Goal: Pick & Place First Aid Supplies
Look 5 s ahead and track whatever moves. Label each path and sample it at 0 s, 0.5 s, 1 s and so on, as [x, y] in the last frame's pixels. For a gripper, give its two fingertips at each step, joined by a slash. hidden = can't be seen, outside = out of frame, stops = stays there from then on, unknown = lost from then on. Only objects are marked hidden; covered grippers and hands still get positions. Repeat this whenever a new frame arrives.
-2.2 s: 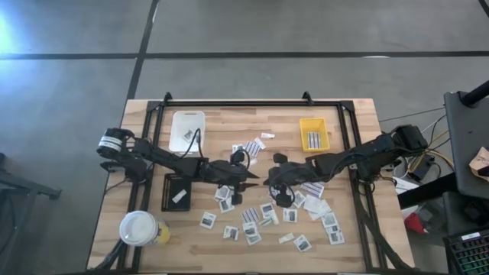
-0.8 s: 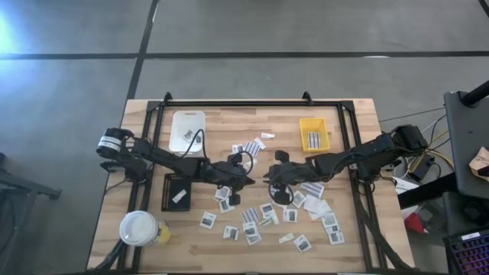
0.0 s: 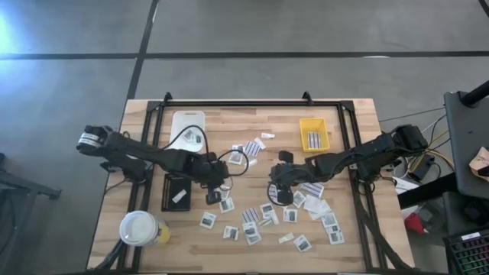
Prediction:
small wrapped bandage: [232, 176] hidden hidden hidden hidden hidden hidden hidden [180, 199] stops
robot's left gripper: [223, 183]/[223, 183] [198, 190]/[198, 190] [184, 190]/[184, 190] [178, 188]/[178, 188] [177, 187]/[178, 188] [176, 185]/[179, 190] [182, 183]/[185, 188] [206, 177]/[208, 183] [224, 181]/[226, 187] [220, 191]/[221, 197] [214, 192]/[216, 197]
robot's right gripper: [269, 182]/[270, 177] [269, 182]/[270, 177] [270, 182]/[270, 177] [272, 182]/[273, 178] [272, 182]/[273, 178] [272, 182]/[273, 178] [275, 182]/[276, 178] [278, 181]/[278, 179] [278, 181]/[278, 179] [264, 183]/[264, 181] [254, 188]/[254, 186]

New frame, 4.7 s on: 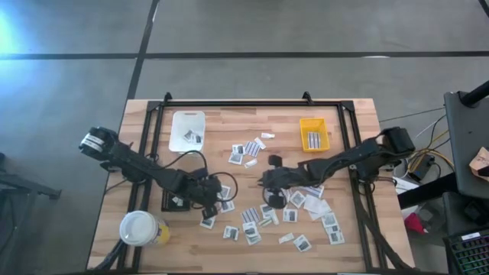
square wipe packet: [222, 192] [222, 192] [222, 192] [223, 191] [231, 190] [237, 190] [239, 190] [239, 190] [241, 190] [241, 190] [247, 187]
robot's left gripper: [217, 192]/[218, 198] [216, 193]/[218, 198] [219, 192]/[220, 197] [218, 188]/[220, 193] [225, 187]/[227, 192] [232, 189]/[234, 193] [233, 189]/[236, 193] [235, 189]/[237, 193] [238, 191]/[239, 195] [239, 189]/[240, 194] [239, 181]/[239, 187]
robot's right gripper: [258, 185]/[258, 182] [251, 189]/[251, 186] [250, 188]/[250, 186] [250, 188]/[250, 186] [250, 188]/[250, 186] [252, 189]/[251, 186] [253, 193]/[250, 189] [246, 191]/[244, 187] [245, 190]/[244, 188] [246, 190]/[246, 190] [250, 187]/[250, 187]

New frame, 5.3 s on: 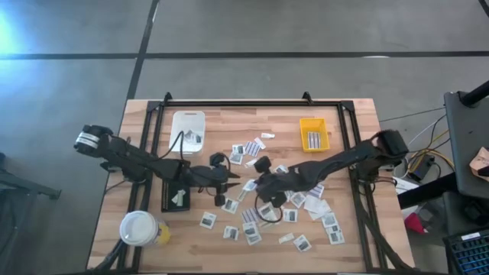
square wipe packet: [251, 185] [258, 180] [254, 181] [250, 181] [247, 181] [247, 181] [241, 176] hidden hidden hidden [195, 146]
robot's left gripper: [240, 177]/[241, 183] [241, 177]/[241, 183] [241, 175]/[242, 184] [243, 175]/[244, 185] [243, 176]/[244, 184] [243, 180]/[243, 180] [241, 179]/[241, 179] [223, 154]/[223, 154] [199, 132]/[199, 132] [191, 137]/[191, 137] [190, 139]/[191, 139]

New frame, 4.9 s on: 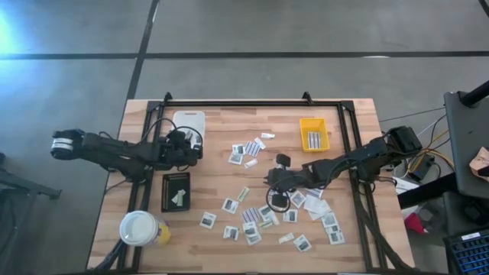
striped gauze packet: [281, 190] [281, 190] [281, 190] [281, 190] [281, 190] [281, 190] [281, 190] [281, 189] [277, 190] [264, 186] [261, 186]
striped gauze packet: [279, 192] [279, 192] [279, 192] [279, 192] [279, 192] [279, 192] [279, 192] [279, 192] [276, 192] [264, 188] [260, 189]
robot's left gripper: [190, 140]/[191, 140] [187, 137]/[192, 138] [195, 131]/[201, 134] [227, 147]/[230, 152] [246, 163]/[248, 170] [255, 178]/[256, 185] [262, 186]/[262, 194] [262, 184]/[262, 191] [255, 185]/[255, 192] [256, 176]/[257, 183] [257, 177]/[257, 184]
robot's right gripper: [264, 182]/[264, 180] [273, 180]/[273, 178] [283, 179]/[284, 177] [290, 191]/[290, 189] [292, 194]/[292, 191] [291, 195]/[291, 193] [291, 195]/[290, 193] [285, 192]/[285, 190] [278, 194]/[278, 192] [266, 192]/[266, 190] [261, 191]/[261, 189]

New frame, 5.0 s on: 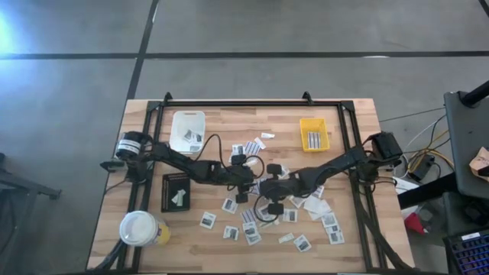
robot's right gripper: [261, 191]/[261, 189] [274, 191]/[274, 189] [279, 192]/[279, 190] [276, 194]/[276, 192] [276, 191]/[274, 187] [275, 190]/[273, 185] [272, 188]/[270, 183] [273, 190]/[271, 187] [274, 190]/[272, 187] [272, 189]/[271, 186] [271, 188]/[269, 185]

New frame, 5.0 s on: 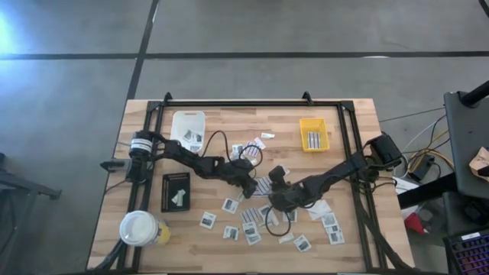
striped gauze packet: [264, 185] [265, 183] [269, 182] [273, 180] [285, 165] [309, 142] hidden hidden hidden hidden hidden
robot's left gripper: [256, 185]/[256, 185] [258, 185]/[258, 185] [260, 183]/[260, 183] [254, 175]/[254, 175] stops
robot's right gripper: [271, 188]/[270, 185] [269, 187]/[269, 186] [269, 187]/[269, 187] [276, 181]/[276, 180] [287, 165]/[287, 165] [304, 139]/[304, 139] [317, 124]/[317, 124] [314, 130]/[314, 130] [316, 132]/[316, 132] [315, 136]/[315, 136] [315, 138]/[315, 138]

